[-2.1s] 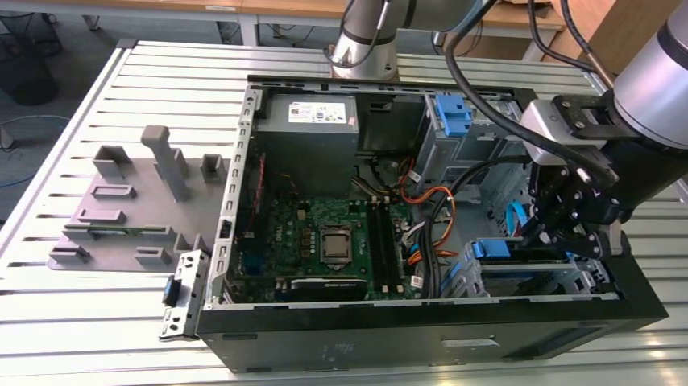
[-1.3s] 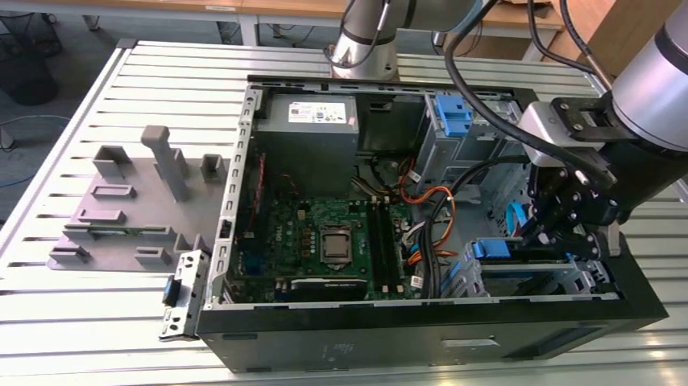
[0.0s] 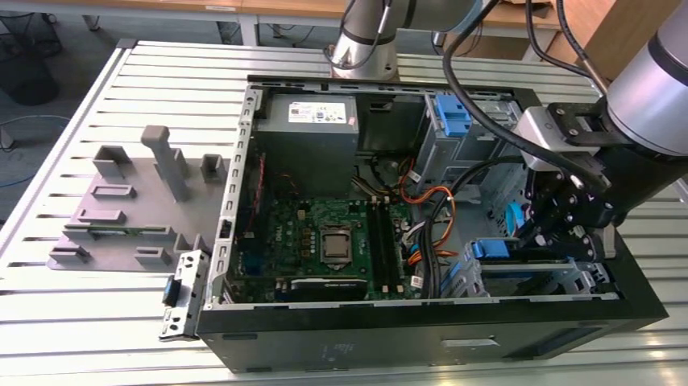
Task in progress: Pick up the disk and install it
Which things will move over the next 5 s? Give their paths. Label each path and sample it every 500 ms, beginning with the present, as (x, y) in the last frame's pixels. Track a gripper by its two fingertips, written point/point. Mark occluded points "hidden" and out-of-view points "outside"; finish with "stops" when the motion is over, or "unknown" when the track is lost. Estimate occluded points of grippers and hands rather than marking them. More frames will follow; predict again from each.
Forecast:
black robot gripper: (516, 237)/(521, 246) (515, 235)/(522, 248) (517, 233)/(524, 247) (520, 231)/(528, 244) (525, 226)/(533, 240) (530, 222)/(537, 236) (532, 222)/(540, 236) (532, 222)/(540, 236) (533, 220)/(541, 234) stops

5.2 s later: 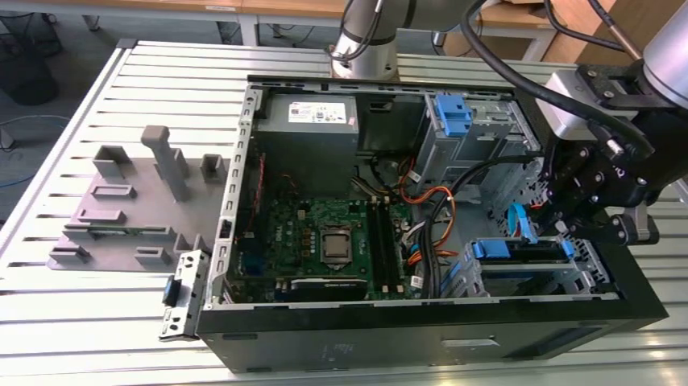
black robot gripper: (536, 217)/(544, 231) (536, 214)/(545, 234) (535, 211)/(544, 232) (532, 207)/(542, 228) (537, 203)/(547, 225) (543, 199)/(553, 221) (549, 199)/(559, 221) (553, 200)/(562, 221) (555, 200)/(564, 222) stops

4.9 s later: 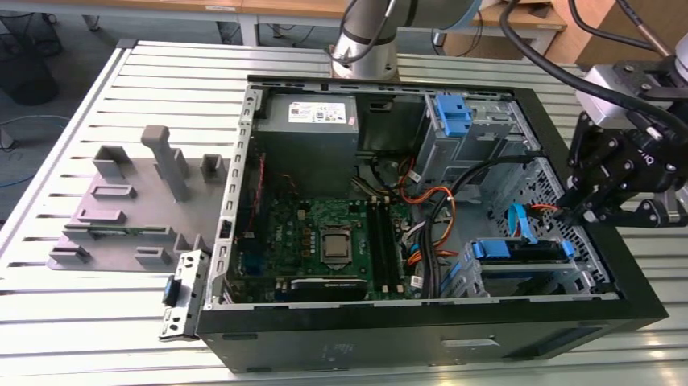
black robot gripper: (559, 203)/(569, 224) (555, 206)/(565, 227) (553, 208)/(562, 229) (553, 208)/(563, 229) (554, 208)/(564, 229) (555, 208)/(564, 229) (555, 216)/(560, 224) (555, 216)/(560, 224) (553, 216)/(559, 225) (549, 217)/(555, 225) (547, 220)/(552, 228)

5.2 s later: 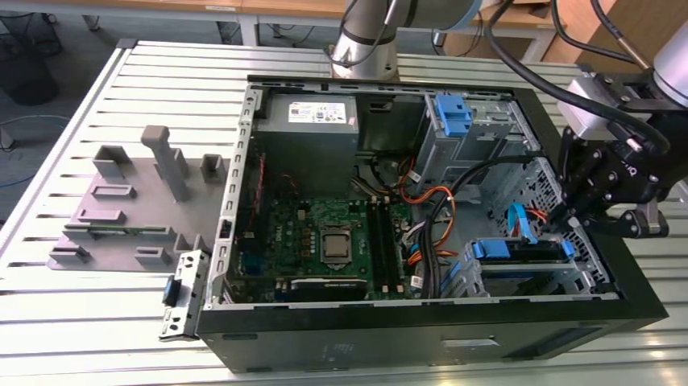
black robot gripper: (546, 221)/(552, 229) (548, 226)/(554, 235) (549, 230)/(555, 239) (549, 233)/(555, 241) (548, 233)/(553, 241) (547, 233)/(553, 241) stops

